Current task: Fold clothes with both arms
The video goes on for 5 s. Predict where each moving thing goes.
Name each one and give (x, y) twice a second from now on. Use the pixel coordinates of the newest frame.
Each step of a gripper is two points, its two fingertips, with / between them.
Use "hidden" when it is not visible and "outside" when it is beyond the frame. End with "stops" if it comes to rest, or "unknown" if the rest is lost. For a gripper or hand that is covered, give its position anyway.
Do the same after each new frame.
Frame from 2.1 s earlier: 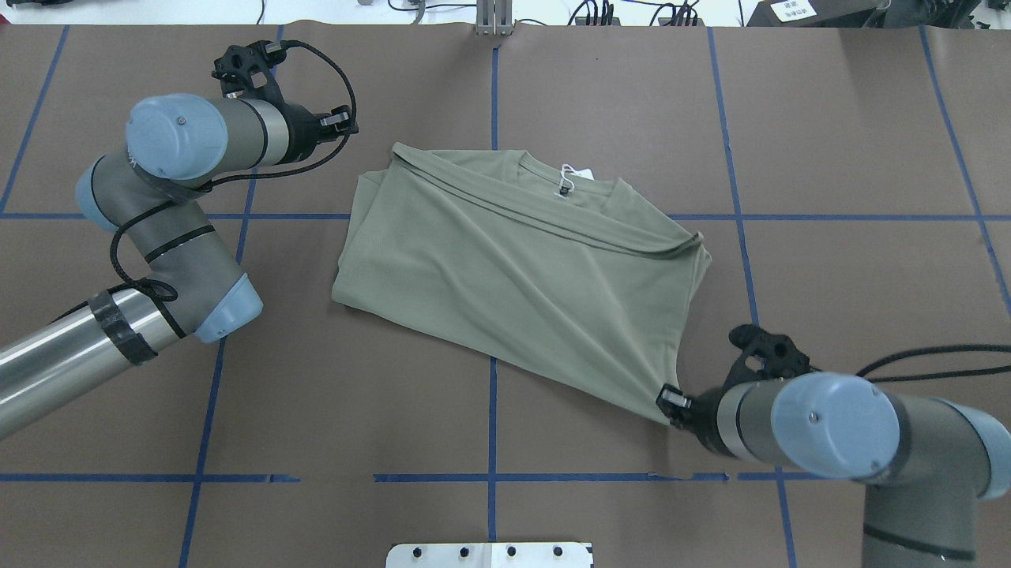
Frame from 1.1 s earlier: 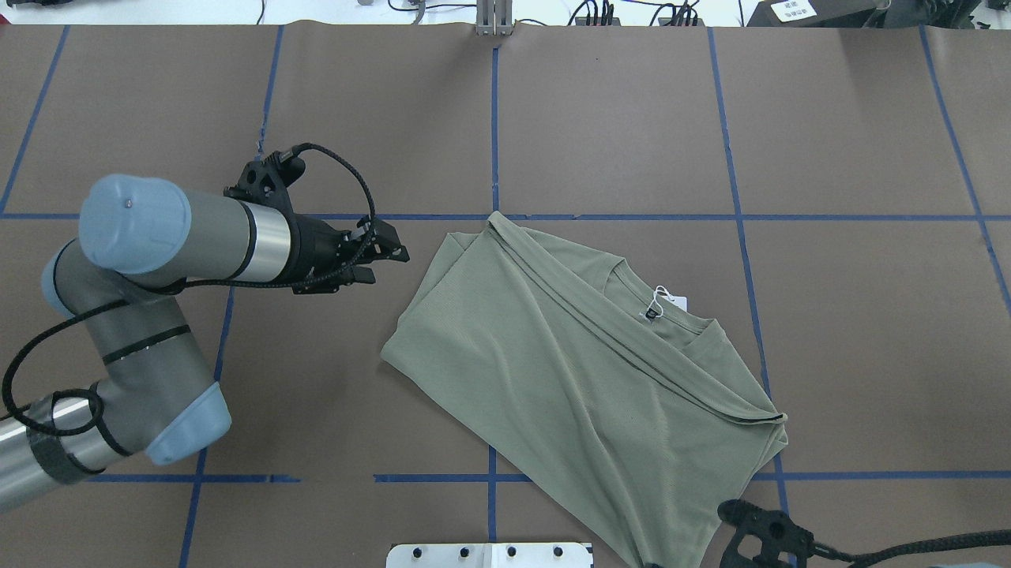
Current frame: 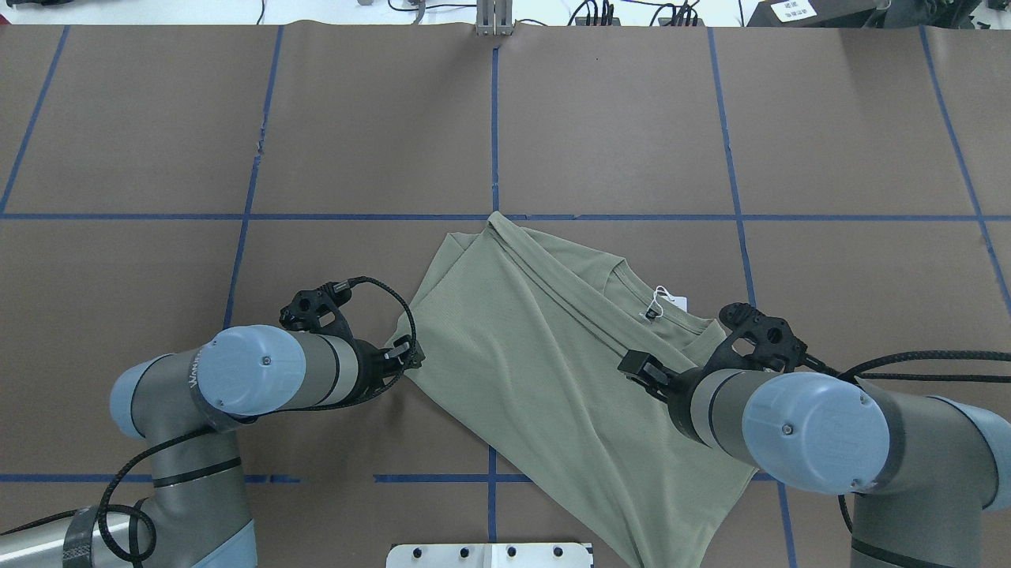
olive green shirt: (594, 380) (592, 379) (576, 369) (513, 305) (483, 261) stops
robot's left gripper: (383, 379)/(417, 361) (384, 365)/(414, 349) (382, 310)/(385, 309) (387, 166)/(389, 165) (400, 90)/(404, 88) (348, 142)/(373, 126) (341, 153)/(367, 137) (334, 162)/(359, 146) stops
robot's right gripper: (633, 375)/(691, 415) (641, 356)/(697, 394) (642, 353)/(699, 391) (639, 345)/(695, 384) (624, 338)/(679, 377) (572, 342)/(632, 370) (553, 380)/(611, 361) (550, 381)/(579, 361) (547, 380)/(570, 363) (560, 372)/(561, 372) (603, 380)/(603, 379)

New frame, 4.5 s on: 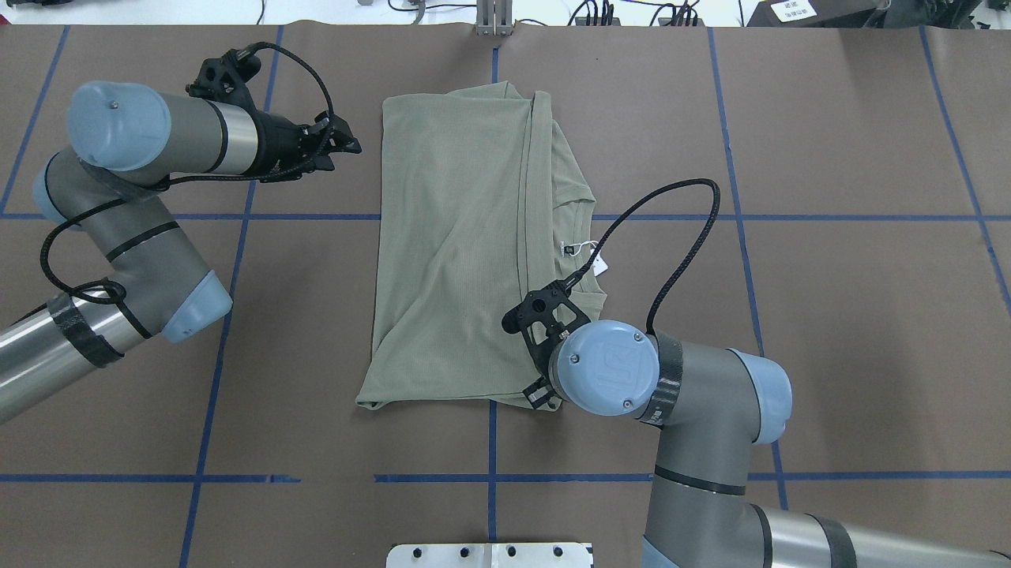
olive green shirt: (475, 251) (480, 254) (483, 256) (485, 257) (485, 257) (485, 257) (485, 257) (485, 257) (489, 258) (494, 260) (498, 263)
robot's left gripper: (334, 162)/(359, 146) (337, 162)/(362, 145) (337, 163)/(362, 145) (338, 162)/(362, 145) (338, 163)/(362, 145) (338, 164)/(363, 146) (338, 164)/(363, 147) (337, 166)/(361, 149) (352, 182)/(377, 163) (403, 299)/(429, 278) (392, 397)/(419, 377)
robot's right gripper: (561, 372)/(561, 372) (603, 380)/(604, 380) (612, 399)/(612, 399) (599, 404)/(617, 399) (557, 387)/(604, 402) (545, 380)/(586, 405) (547, 384)/(579, 405) (553, 386)/(556, 388) (555, 370)/(558, 372) (577, 382)/(579, 384) (585, 386)/(588, 388)

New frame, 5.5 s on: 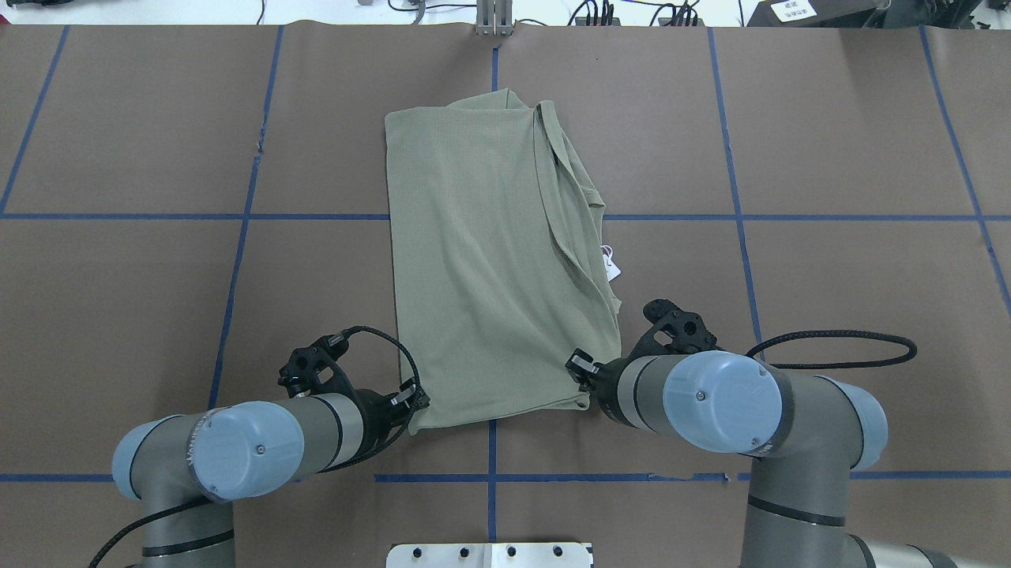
olive green shirt: (498, 263) (498, 263) (499, 267) (502, 270) (502, 272) (502, 273) (511, 297) (524, 323) (519, 279) (518, 259) (520, 250)
robot's left gripper: (401, 415)/(426, 397) (421, 412)/(427, 408) (421, 414)/(422, 413) (406, 431)/(433, 413) (417, 447)/(438, 434) (431, 444)/(433, 443) (433, 463)/(434, 462) (445, 451)/(447, 450) (432, 309)/(434, 308) (415, 237)/(416, 236) (408, 198)/(410, 197)
robot's right gripper: (585, 386)/(588, 388) (585, 386)/(588, 388) (587, 390)/(590, 392) (590, 396)/(593, 398) (590, 396)/(593, 398) (590, 396)/(592, 399) (596, 435)/(599, 437) (620, 410)/(623, 413) (592, 295)/(595, 297) (577, 221)/(580, 223) (574, 192)/(579, 194)

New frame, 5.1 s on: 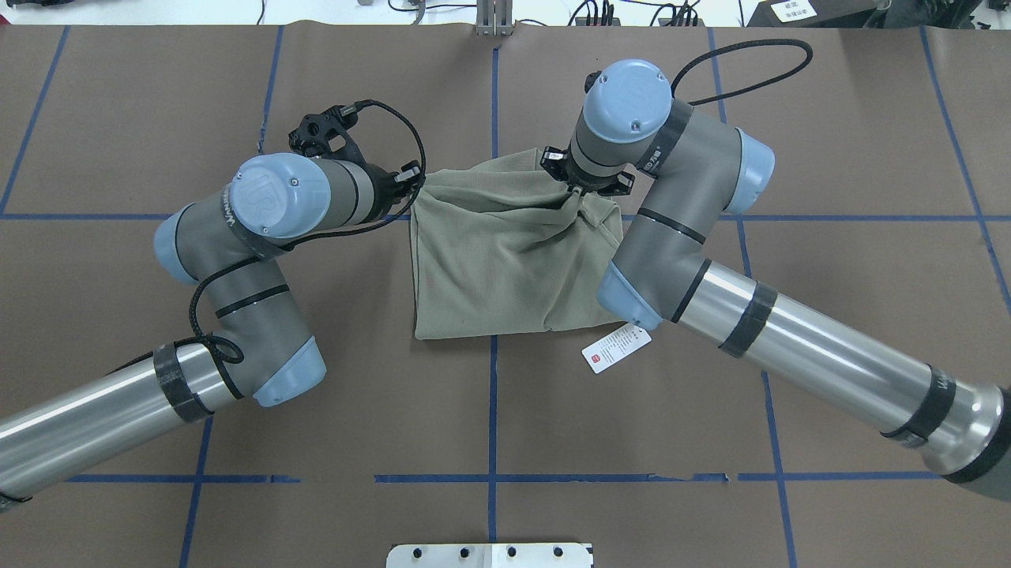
robot's left gripper: (402, 194)/(411, 190) (386, 178)/(408, 167) (359, 167)/(382, 157) (342, 157)/(366, 147) (341, 157)/(365, 148) (342, 160)/(366, 150) (330, 163)/(355, 155) (246, 171)/(272, 171) (51, 160)/(80, 168) outside outside
robot's right gripper: (572, 186)/(579, 188) (573, 131)/(617, 139) (555, 168)/(598, 179) (549, 227)/(550, 227) (547, 212)/(547, 212) (584, 151)/(584, 151) (638, 116)/(638, 116) (775, 131)/(775, 131) (932, 147)/(938, 146) (1000, 177)/outside (1009, 182)/outside

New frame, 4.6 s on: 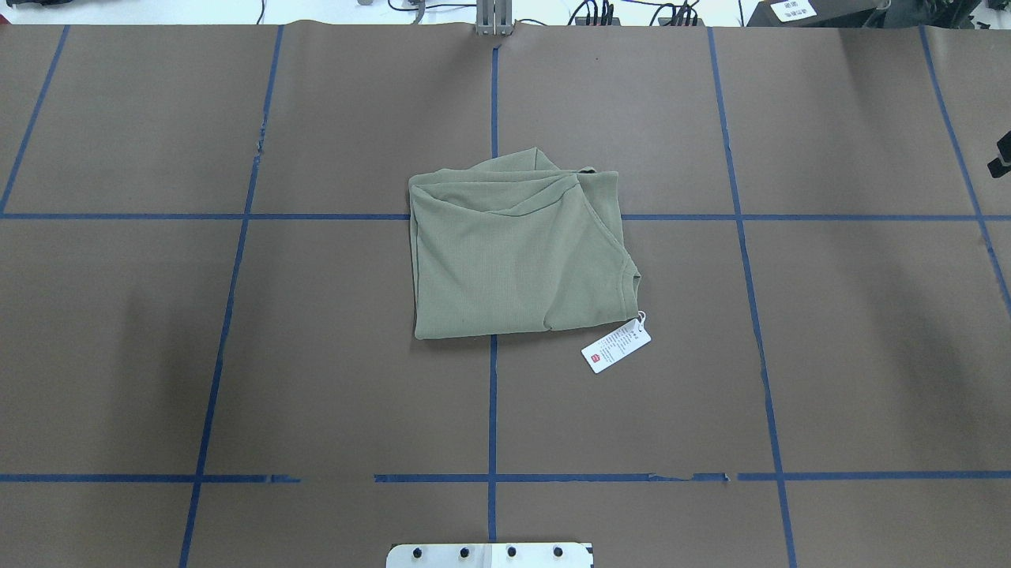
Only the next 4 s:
robot's right gripper: (1005, 180)/outside outside outside outside outside stops

